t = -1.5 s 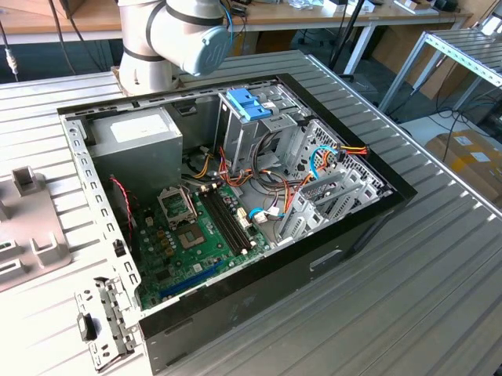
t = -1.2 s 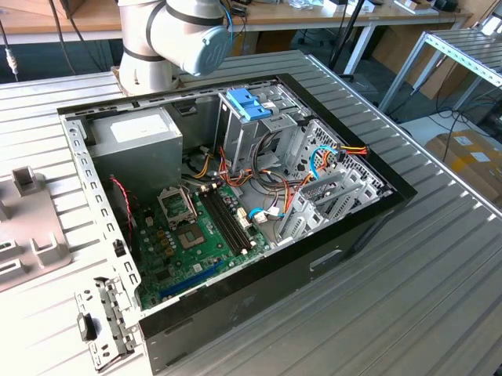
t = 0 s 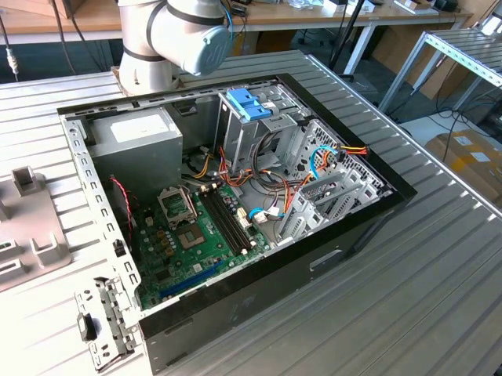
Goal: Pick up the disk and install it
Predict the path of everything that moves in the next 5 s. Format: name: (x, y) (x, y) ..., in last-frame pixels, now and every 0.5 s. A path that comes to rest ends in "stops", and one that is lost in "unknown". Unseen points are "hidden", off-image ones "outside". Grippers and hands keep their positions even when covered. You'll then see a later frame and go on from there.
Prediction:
hard disk in blue caddy: hidden hidden hidden hidden hidden hidden (1, 22) (3, 17) (5, 15) (7, 15) (9, 15)

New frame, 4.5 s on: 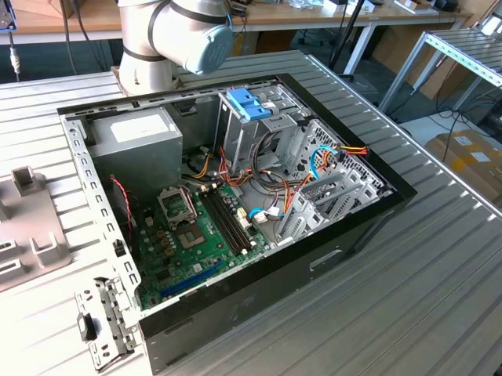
hard disk in blue caddy: (7, 15) (9, 15) (11, 14) (13, 14) (15, 14) (17, 14) (19, 14) (21, 14) (23, 14) (25, 14) (27, 14)

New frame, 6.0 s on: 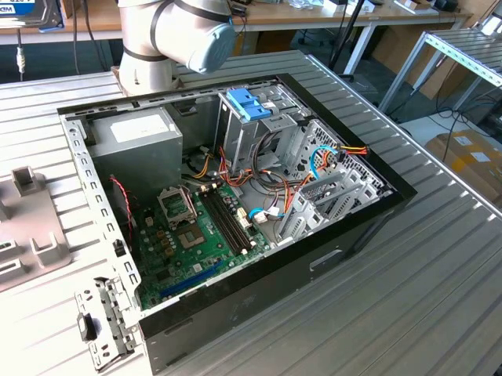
hard disk in blue caddy: (31, 14) (33, 14) (35, 14) (37, 15) (39, 16) (42, 18) (44, 19) (45, 20) stops

